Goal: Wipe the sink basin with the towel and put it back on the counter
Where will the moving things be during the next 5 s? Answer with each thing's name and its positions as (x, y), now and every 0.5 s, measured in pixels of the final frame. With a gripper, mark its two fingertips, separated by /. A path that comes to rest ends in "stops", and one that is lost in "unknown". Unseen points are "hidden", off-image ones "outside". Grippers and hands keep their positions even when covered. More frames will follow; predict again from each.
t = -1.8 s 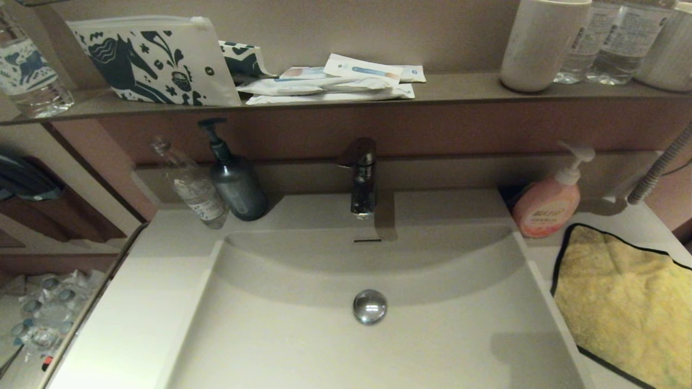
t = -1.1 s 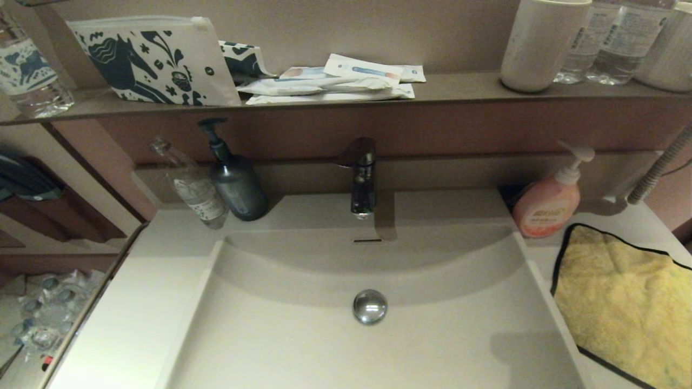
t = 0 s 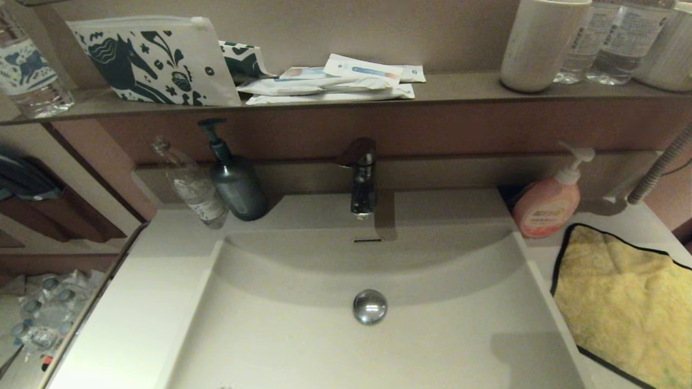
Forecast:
robot's left gripper: outside (104, 318)/(105, 319) (191, 229)/(192, 229) (260, 201)/(261, 201) (290, 190)/(291, 191) (304, 179)/(305, 180) (319, 166)/(320, 166) (329, 168)/(330, 168) (338, 158)/(339, 159) (332, 164)/(333, 164) (337, 173)/(338, 173)

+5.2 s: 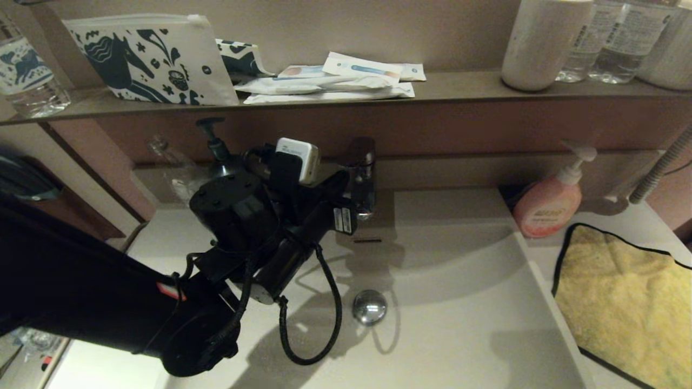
robot's left gripper: (347, 176)/(349, 177) (355, 175)/(356, 175) (357, 164)/(358, 164) (357, 158)/(358, 159) (356, 156)/(357, 157) (352, 154)/(353, 154) (347, 142)/(348, 142) (354, 139)/(355, 139) (358, 155)/(359, 155) (345, 165)/(346, 165) (285, 187)/(286, 187)

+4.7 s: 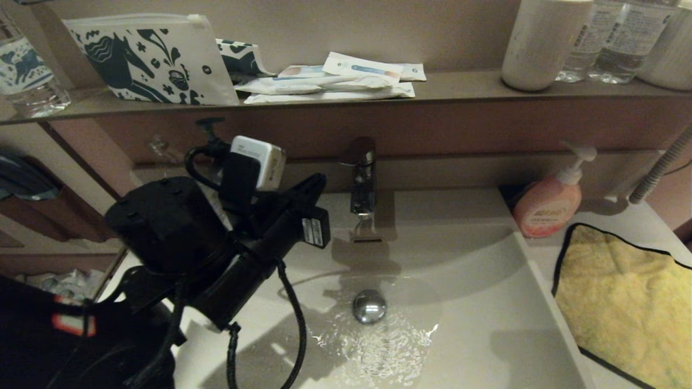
robot's left gripper: (325, 180)/(326, 180) (227, 190)/(228, 190) (53, 218)/(55, 218) outside outside outside outside outside stops

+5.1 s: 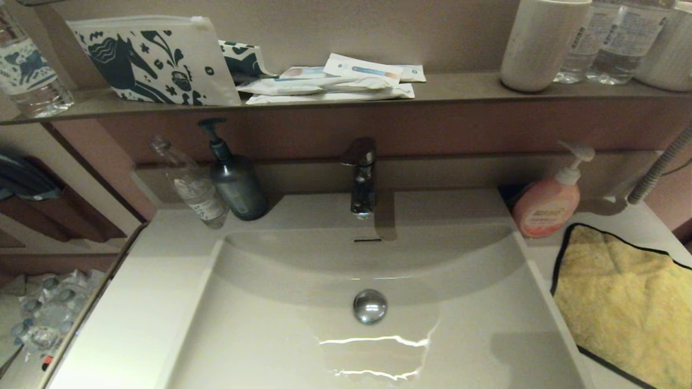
yellow towel with black trim: (631, 307) (631, 307) (631, 307) (631, 307) (631, 307) (629, 306) (639, 305) (648, 303) (648, 297) stops
robot's right gripper: outside outside (687, 295)/(688, 295) (623, 312)/(624, 312) (599, 325)/(600, 325) (606, 322)/(607, 322) (632, 324)/(633, 324) (658, 313)/(659, 313) (669, 293)/(671, 293) (658, 290)/(669, 290) (626, 292)/(675, 295)

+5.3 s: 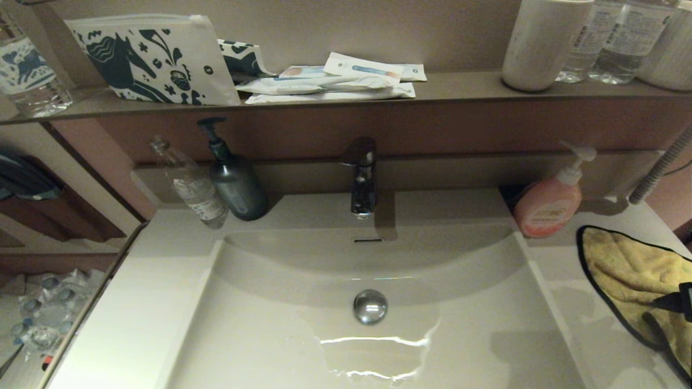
yellow towel with black trim: (648, 297) (648, 297) (648, 296) (648, 296) (647, 295) (647, 298) (636, 293) (611, 277) (570, 288) (521, 313) (473, 338)
robot's right gripper: (650, 297)/outside (670, 304)/outside (647, 298)/outside (632, 287)/outside (640, 287)/(669, 291) (654, 284)/(656, 285) (643, 262)/(645, 262) (629, 225)/(631, 225) (546, 223)/(548, 223) (476, 266)/(478, 265) (472, 321)/(474, 321)

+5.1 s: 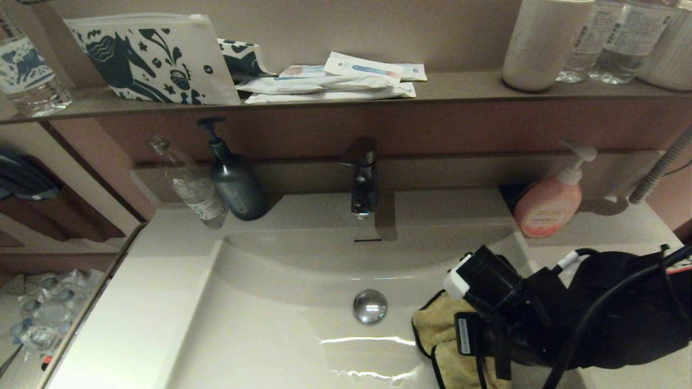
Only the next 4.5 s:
yellow towel with black trim: (460, 345) (447, 347) (435, 349) (418, 349) (378, 360) (317, 357) (304, 352) (306, 325) (319, 311) (333, 297)
robot's right gripper: (466, 329)/(468, 329) (447, 352)/(449, 352) (428, 357)/(429, 357) (407, 350)/(409, 350) (363, 350)/(365, 350) (314, 337)/(315, 336) (305, 326)/(307, 326) (307, 304)/(308, 303) (326, 287)/(328, 286) (347, 287)/(349, 286)

